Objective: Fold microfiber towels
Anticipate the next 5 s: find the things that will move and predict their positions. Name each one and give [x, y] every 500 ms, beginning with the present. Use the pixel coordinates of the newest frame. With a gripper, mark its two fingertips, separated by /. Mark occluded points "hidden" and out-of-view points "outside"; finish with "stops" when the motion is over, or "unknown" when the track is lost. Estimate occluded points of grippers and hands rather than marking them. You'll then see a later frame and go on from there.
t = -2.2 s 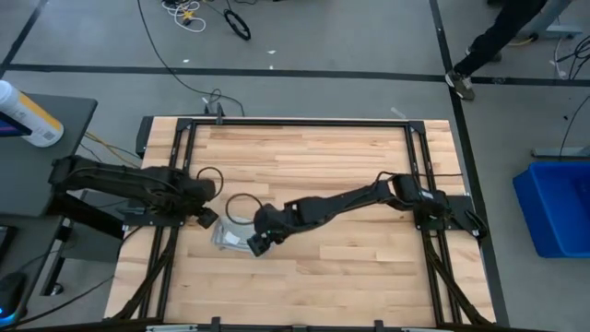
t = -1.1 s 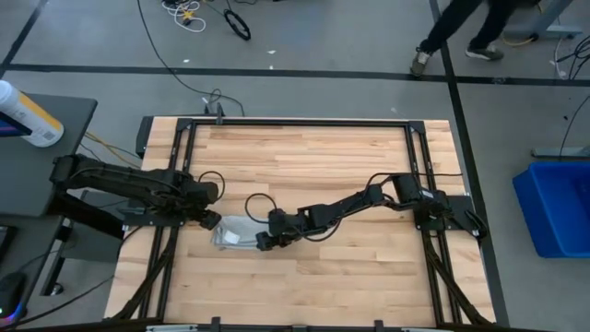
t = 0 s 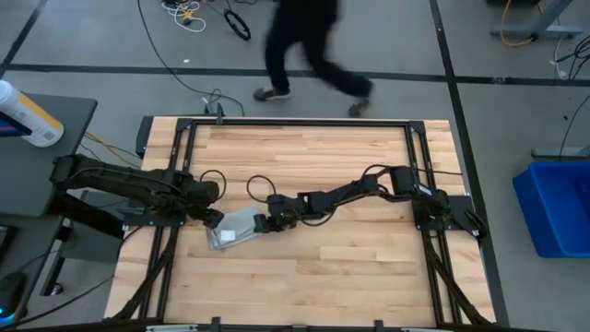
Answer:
gray microfiber towel: [236, 228] [236, 228] [241, 228] [248, 221] stops
robot's left gripper: [210, 221]/[218, 226] [212, 221]/[220, 226] [212, 222]/[220, 227] [212, 222]/[220, 227] [214, 222]/[221, 226] [216, 224]/[225, 227] [229, 229]/[238, 228] [218, 244]/[229, 241] [225, 248]/[236, 245] [219, 248]/[230, 245] [219, 247]/[230, 245]
robot's right gripper: [254, 229]/[262, 229] [259, 228]/[260, 228] [266, 225]/[267, 225] [273, 217]/[275, 216] [269, 203]/[279, 200] [271, 202]/[280, 198] [271, 204]/[279, 200] [273, 195]/[279, 192] [268, 202]/[274, 200] [264, 205]/[270, 203] [262, 210]/[268, 208]

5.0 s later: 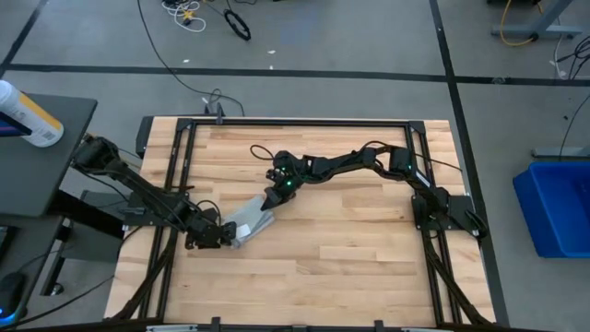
gray microfiber towel: [248, 221] [250, 219] [253, 217] [254, 217] [254, 218] [254, 218] [253, 218] [252, 219] [251, 220] [255, 220] [260, 219]
robot's left gripper: [219, 247]/[230, 245] [219, 246]/[230, 244] [223, 246]/[233, 244] [224, 245]/[234, 244] [224, 245]/[234, 244] [224, 246]/[234, 245] [224, 247]/[234, 246] [226, 247]/[236, 246] [227, 245]/[236, 244] [238, 243]/[246, 241] [229, 238]/[237, 238]
robot's right gripper: [262, 210]/[268, 208] [263, 214]/[266, 213] [266, 208]/[266, 208] [275, 202]/[276, 201] [272, 198]/[280, 195] [274, 207]/[281, 204] [270, 208]/[277, 205] [266, 212]/[273, 210] [268, 217]/[272, 216] [276, 212]/[276, 212] [285, 208]/[285, 208]

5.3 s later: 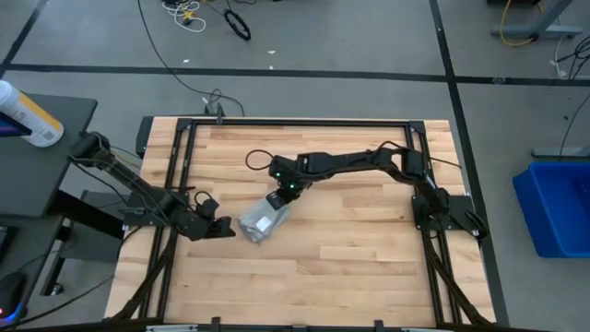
gray microfiber towel: [264, 219] [260, 223] [259, 224] [258, 225] [255, 229] [251, 236] [248, 236] [245, 233] [246, 231] stops
robot's left gripper: [228, 235]/[236, 235] [232, 235]/[239, 233] [246, 225]/[247, 225] [248, 240]/[248, 240] [253, 244]/[253, 244] [252, 244]/[252, 244] [251, 243]/[251, 243] [246, 240]/[246, 240] [249, 237]/[249, 237] [241, 237]/[242, 237] [240, 239]/[240, 239]
robot's right gripper: [280, 203]/[281, 202] [274, 211]/[275, 210] [274, 210]/[274, 210] [274, 211]/[274, 210] [263, 219]/[263, 218] [252, 237]/[253, 236] [243, 239]/[243, 239] [238, 237]/[238, 237] [239, 236]/[239, 236] [247, 220]/[247, 220] [259, 217]/[259, 217]

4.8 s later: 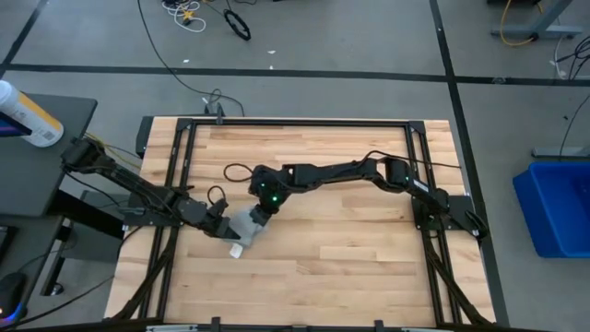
robot's left gripper: [240, 238]/[240, 238] [239, 230]/[239, 229] [234, 224]/[234, 224] [229, 232]/[229, 232] [233, 230]/[233, 230] [240, 226]/[240, 226] [244, 225]/[244, 225] [243, 227]/[243, 227] [241, 230]/[241, 230] [230, 228]/[235, 229] [219, 206]/[226, 209]
robot's right gripper: [254, 220]/[255, 220] [255, 219]/[255, 219] [245, 221]/[246, 221] [245, 219]/[245, 219] [243, 224]/[243, 224] [240, 232]/[240, 232] [235, 233]/[236, 232] [230, 236]/[235, 231] stops

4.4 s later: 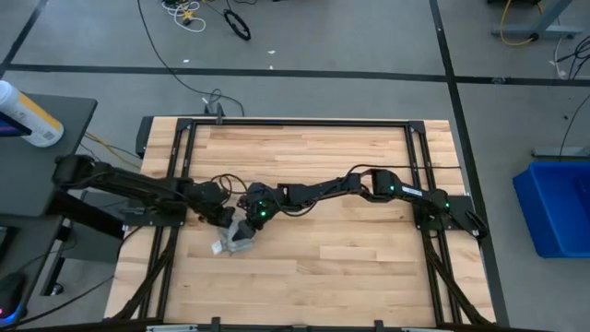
robot's left gripper: [235, 228]/[238, 228] [223, 211]/[230, 214] [213, 200]/[219, 203] stops
robot's right gripper: [232, 239]/[238, 234] [232, 240]/[236, 234] [232, 240]/[235, 237] [232, 230]/[233, 230] [233, 228]/[233, 228] [223, 230]/[223, 230] [224, 211]/[224, 211] [220, 217]/[220, 217] [215, 233]/[215, 233] [217, 239]/[217, 239] [221, 242]/[221, 242]

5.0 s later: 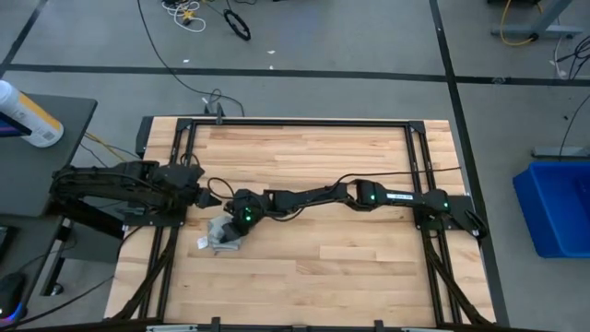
robot's left gripper: [216, 200]/[222, 203] [197, 178]/[199, 182] [163, 169]/[162, 178] [116, 163]/[113, 169] [131, 179]/[130, 186] [141, 183]/[141, 189] [138, 166]/[141, 172] [141, 191]/[140, 200] [125, 183]/[124, 191] [194, 183]/[189, 191] [226, 193]/[222, 198]
robot's right gripper: [221, 242]/[221, 242] [221, 240]/[221, 240] [258, 202]/[258, 202] [301, 163]/[301, 163] [352, 174]/[352, 174] [362, 215]/[361, 211] [366, 218]/[366, 209] [365, 219]/[365, 206] [388, 198]/[379, 186] [413, 178]/[396, 169] [413, 178]/[396, 169]

